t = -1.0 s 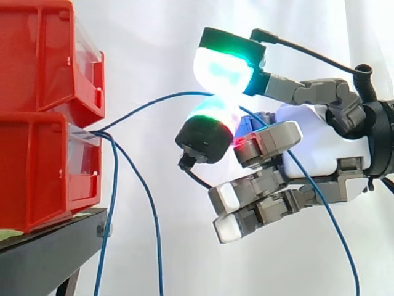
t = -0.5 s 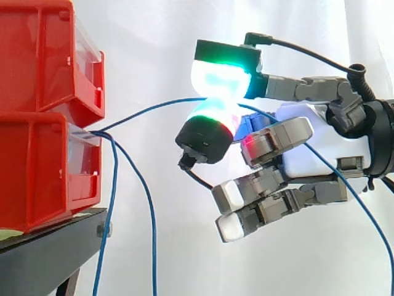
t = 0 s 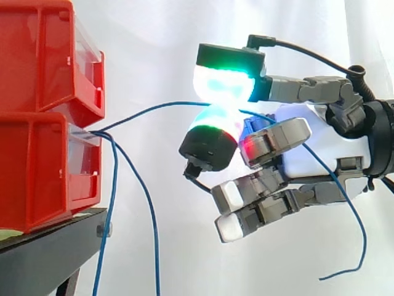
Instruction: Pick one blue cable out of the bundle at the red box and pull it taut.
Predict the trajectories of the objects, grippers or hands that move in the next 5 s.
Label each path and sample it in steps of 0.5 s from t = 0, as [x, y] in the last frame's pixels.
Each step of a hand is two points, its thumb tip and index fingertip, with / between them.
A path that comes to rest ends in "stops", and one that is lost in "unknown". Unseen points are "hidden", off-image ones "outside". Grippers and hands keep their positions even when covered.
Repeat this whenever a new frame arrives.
blue cable: [247, 112] [246, 110] [244, 107] [243, 104] [241, 118] [247, 165] [249, 168] [249, 172] [250, 176] [251, 178] [208, 203]
five-fingered robot hand: [222, 97]/[220, 113] [223, 95]/[220, 110] [224, 92]/[219, 107] [225, 89]/[219, 104] [225, 105]/[219, 120] [255, 158]/[249, 173] [257, 161]/[251, 175] [257, 166]/[251, 179] [258, 170]/[252, 183] [259, 173]/[253, 186] outside

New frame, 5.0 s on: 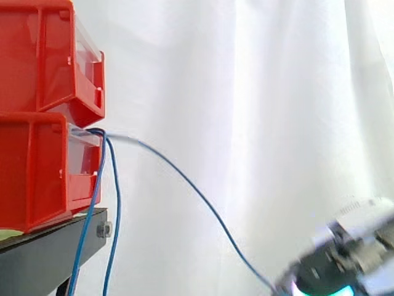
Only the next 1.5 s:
blue cable: [208, 203] [156, 206] [68, 216] [67, 216]

